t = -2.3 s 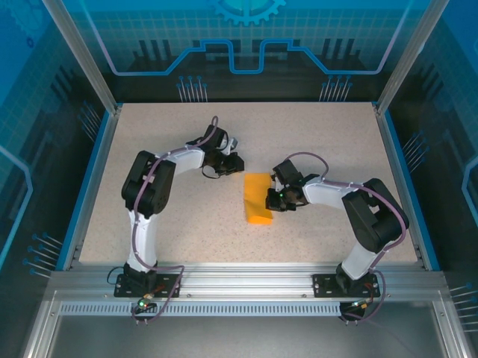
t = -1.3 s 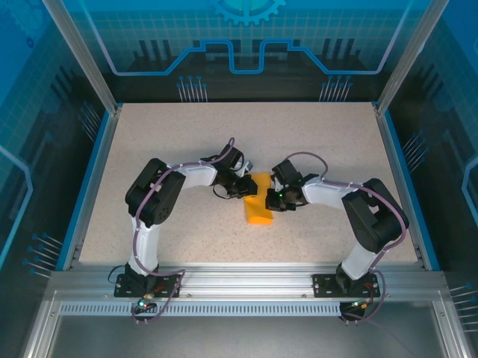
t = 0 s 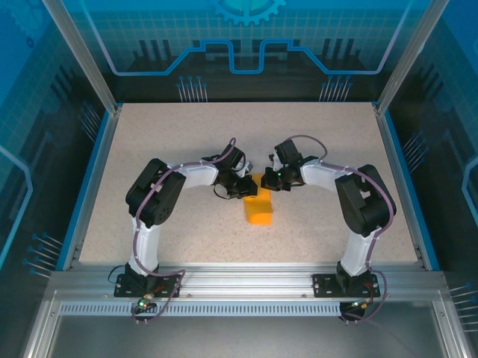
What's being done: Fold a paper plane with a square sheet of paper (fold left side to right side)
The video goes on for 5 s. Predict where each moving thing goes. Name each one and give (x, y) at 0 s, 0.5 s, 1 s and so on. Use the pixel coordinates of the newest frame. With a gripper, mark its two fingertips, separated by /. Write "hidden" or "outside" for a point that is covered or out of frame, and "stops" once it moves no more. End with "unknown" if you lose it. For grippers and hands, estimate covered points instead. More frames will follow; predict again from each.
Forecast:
robot's right gripper: (263, 186)/(263, 186) (264, 183)/(267, 184) (270, 184)/(273, 185) (272, 188)/(277, 189) (268, 191)/(275, 194) (268, 194)/(273, 196) (270, 198)/(270, 198) (272, 204)/(272, 204) (270, 204)/(270, 204) (269, 203)/(269, 203) (268, 200)/(273, 202)

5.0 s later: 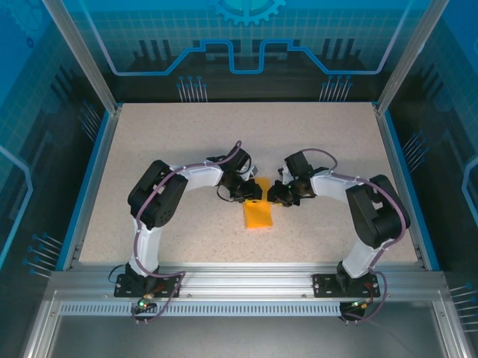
robot's left gripper: (255, 202)/(260, 201) (255, 202)/(260, 201) (254, 201)/(260, 200) (253, 199)/(259, 198) (253, 200)/(259, 199) (253, 201)/(258, 200) (253, 202)/(258, 201) (253, 202)/(258, 201) (256, 194)/(262, 193) (253, 208)/(258, 207) (250, 216)/(254, 215)
robot's right gripper: (268, 201)/(273, 202) (270, 194)/(274, 195) (274, 188)/(279, 190) (275, 193)/(280, 194) (275, 193)/(280, 194) (274, 193)/(279, 194) (267, 195)/(268, 195) (265, 200)/(266, 201) stops

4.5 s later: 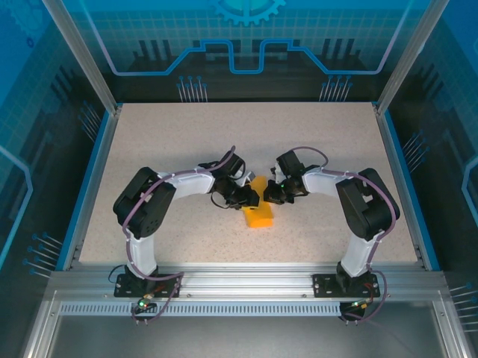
robot's left gripper: (253, 209)/(258, 207) (250, 216)/(254, 215) (246, 224)/(250, 224) (247, 217)/(251, 216) (251, 224)/(256, 224) (247, 233)/(251, 232) (247, 208)/(251, 207) stops
robot's right gripper: (265, 201)/(266, 201) (265, 201)/(266, 201) (265, 201)/(266, 201) (265, 201)/(266, 201) (265, 201)/(266, 201) (265, 201)/(266, 201) (265, 201)/(266, 201) (265, 201)/(266, 201) (265, 201)/(266, 201) (263, 199)/(264, 199) (268, 215)/(268, 215)

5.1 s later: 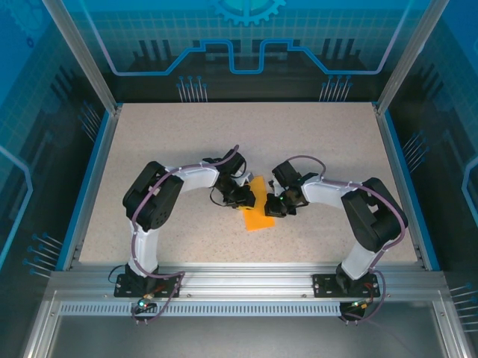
robot's left gripper: (248, 209)/(252, 208) (248, 203)/(252, 203) (242, 190)/(247, 189) (245, 183)/(249, 182) (252, 190)/(255, 189) (251, 187)/(254, 186) (246, 183)/(250, 181) (243, 177)/(247, 175) (235, 167)/(240, 165) (244, 181)/(249, 179) (248, 194)/(253, 192)
robot's right gripper: (268, 215)/(268, 215) (268, 215)/(268, 215) (268, 215)/(268, 215) (268, 215)/(268, 215) (268, 215)/(268, 215) (268, 216)/(268, 216) (268, 216)/(269, 216) (268, 216)/(269, 216) (265, 214)/(267, 215) (270, 193)/(284, 194) (271, 208)/(282, 211)

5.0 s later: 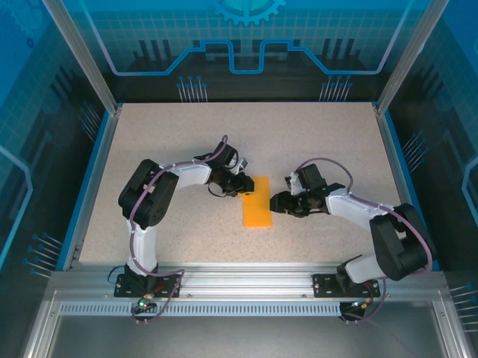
robot's left gripper: (248, 194)/(253, 192) (247, 196)/(252, 195) (247, 196)/(253, 195) (237, 185)/(250, 185) (244, 213)/(261, 225) (257, 214)/(274, 231) (259, 216)/(265, 223) (261, 218)/(262, 219) (255, 213)/(255, 213) (249, 209)/(250, 209) (245, 209)/(246, 209)
robot's right gripper: (271, 208)/(282, 211) (264, 208)/(273, 212) (261, 206)/(270, 209) (260, 197)/(268, 201) (259, 187)/(265, 191) (259, 187)/(266, 191) (259, 187)/(266, 190) (261, 186)/(268, 189) (271, 181)/(280, 183) (272, 217)/(272, 217) (268, 221)/(268, 221)

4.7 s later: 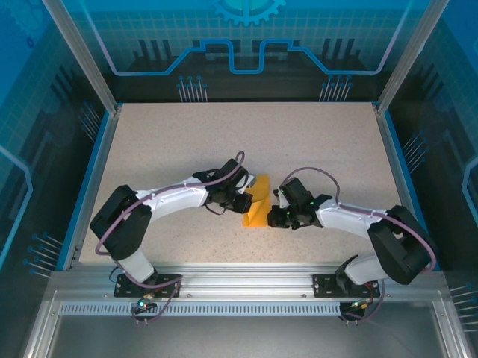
robot's right gripper: (269, 222)/(269, 222) (269, 223)/(269, 223) (270, 224)/(270, 224) (270, 224)/(270, 224) (271, 224)/(271, 224) (271, 224)/(271, 224) (270, 222)/(270, 222) (262, 202)/(262, 202) (255, 197)/(255, 197) (256, 201)/(256, 201) (258, 202)/(258, 202)

